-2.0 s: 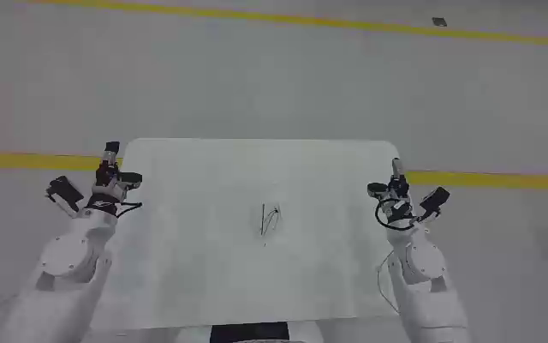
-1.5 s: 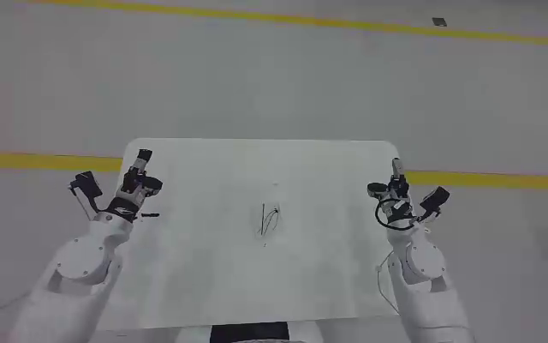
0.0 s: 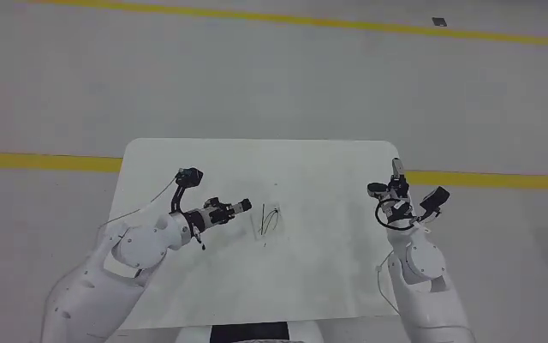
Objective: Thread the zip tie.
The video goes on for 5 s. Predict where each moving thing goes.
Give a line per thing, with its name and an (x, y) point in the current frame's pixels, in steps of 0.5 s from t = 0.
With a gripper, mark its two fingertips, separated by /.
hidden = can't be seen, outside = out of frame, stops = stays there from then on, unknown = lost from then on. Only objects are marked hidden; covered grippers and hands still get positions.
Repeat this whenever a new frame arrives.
robot's left gripper: (217, 207)/(249, 204) (220, 210)/(252, 208) (221, 199)/(266, 211) (222, 200)/(267, 212) (244, 202)/(286, 216) (247, 202)/(289, 215) (239, 208)/(282, 226) (242, 213)/(284, 232) (243, 215)/(286, 230) (245, 215)/(288, 230) (249, 213)/(290, 225)

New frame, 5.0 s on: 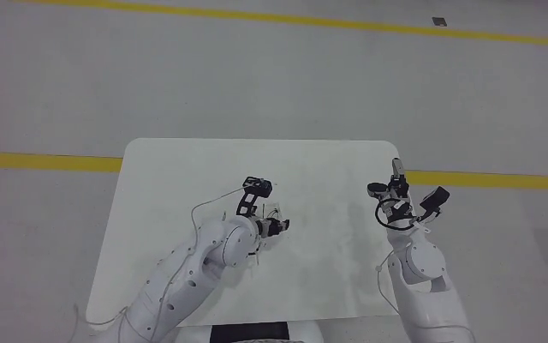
clear plastic tray: (267, 221) (267, 221) (267, 221) (267, 221) (265, 221) (260, 221) stops
bunch of black zip ties: (271, 220) (271, 220) (271, 220) (271, 220) (268, 220) (264, 220) (262, 220) stops
robot's left gripper: (249, 213)/(290, 225) (259, 215)/(278, 220) (258, 215)/(271, 218) (258, 215)/(267, 217) (255, 212)/(264, 214) (253, 213)/(261, 215) (252, 212)/(261, 214) (251, 211)/(260, 214) (255, 213)/(255, 213) (249, 212)/(260, 215) (254, 214)/(254, 214)

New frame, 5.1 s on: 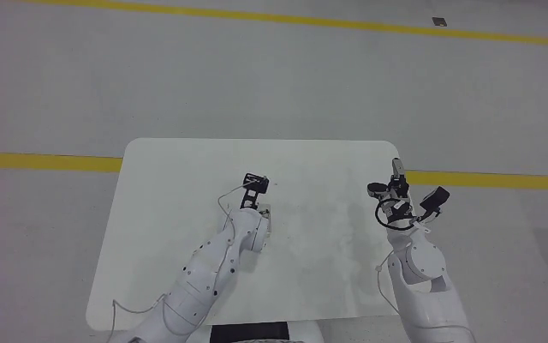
black zip tie: hidden (262, 220) (261, 223) (254, 225) (247, 226) (242, 228) (243, 229) stops
robot's left gripper: (254, 213)/(254, 213) (260, 213)/(260, 213) (260, 216)/(260, 217) (253, 209)/(254, 210) (256, 215)/(256, 215) (247, 221)/(247, 221) (251, 217)/(252, 217) (251, 224)/(251, 225) stops
robot's right gripper: (398, 157)/(374, 184) (398, 157)/(374, 184) (398, 157)/(374, 184) (398, 157)/(374, 184) (398, 157)/(374, 184) (398, 157)/(374, 184) (398, 157)/(374, 184) (398, 157)/(374, 184) (398, 157)/(374, 184) (305, 167)/(320, 175) (277, 183)/(297, 179)

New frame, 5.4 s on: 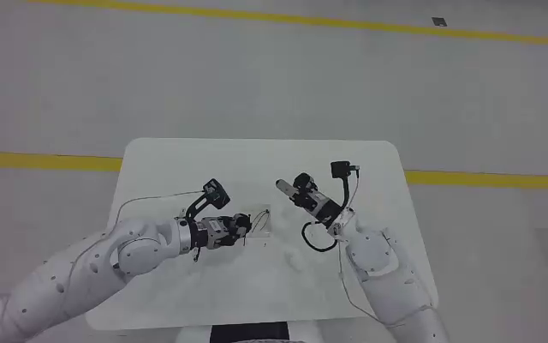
black zip tie: (247, 231) (247, 231) (245, 231) (245, 236) (242, 232) (241, 232) (240, 216) (238, 200) (234, 203) (227, 216) (215, 217)
robot's left gripper: (250, 225)/(251, 225) (250, 225)/(251, 225) (250, 225)/(250, 225) (250, 230)/(250, 230) (247, 227)/(248, 227) (246, 227)/(246, 228) (244, 211)/(244, 211) (244, 189)/(244, 189) (240, 197)/(240, 197) (231, 211)/(231, 211) (216, 214)/(216, 214)
robot's right gripper: (277, 183)/(297, 179) (255, 209)/(278, 192) (243, 220)/(266, 197) (241, 225)/(260, 203) (241, 225)/(259, 204) (242, 229)/(259, 208) (249, 218)/(264, 202) stops

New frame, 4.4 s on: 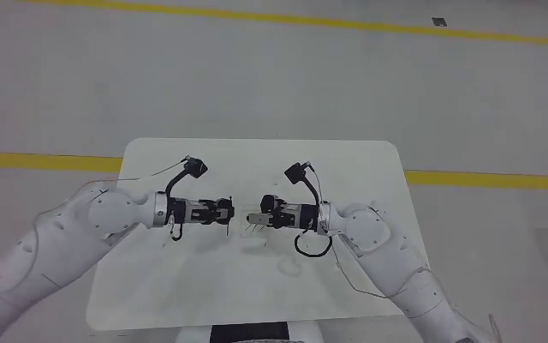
black zip tie: (230, 216) (215, 217) (214, 220) (221, 229) (227, 239) (231, 244) stops
robot's left gripper: (234, 211)/(234, 211) (221, 213)/(221, 213) (220, 216)/(220, 216) (238, 241)/(238, 241) stops
robot's right gripper: (248, 220)/(263, 205) (248, 219)/(264, 205) (248, 220)/(263, 206) (247, 219)/(258, 208) (244, 217)/(255, 208) (236, 220)/(244, 212) (236, 224)/(241, 218) (236, 226)/(240, 221) (235, 222)/(238, 219) (235, 224)/(236, 223) (234, 225)/(235, 224)

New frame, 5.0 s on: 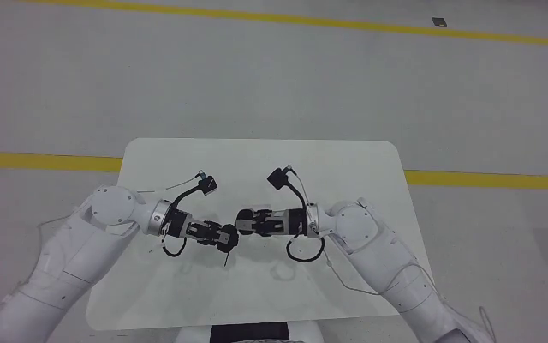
black zip tie: (231, 244) (233, 240) (237, 229) (246, 208) (252, 192) (251, 184) (246, 178) (242, 180) (239, 182) (242, 182) (244, 185)
robot's left gripper: (238, 241)/(238, 241) (238, 241)/(238, 241) (232, 238)/(236, 242) (230, 233)/(234, 236) (229, 204)/(223, 193) (230, 197)/(223, 184) (243, 194)/(232, 178) (245, 193)/(235, 176) (247, 192)/(235, 175) (247, 189)/(238, 175) (249, 187)/(244, 178)
robot's right gripper: (234, 225)/(235, 224) (234, 225)/(235, 224) (243, 212)/(243, 211) (247, 200)/(248, 200) (262, 179)/(262, 179) (261, 174)/(261, 174) (257, 168)/(257, 169) (256, 169)/(255, 170) (251, 173)/(251, 173) (254, 173)/(254, 173) (255, 177)/(255, 178)

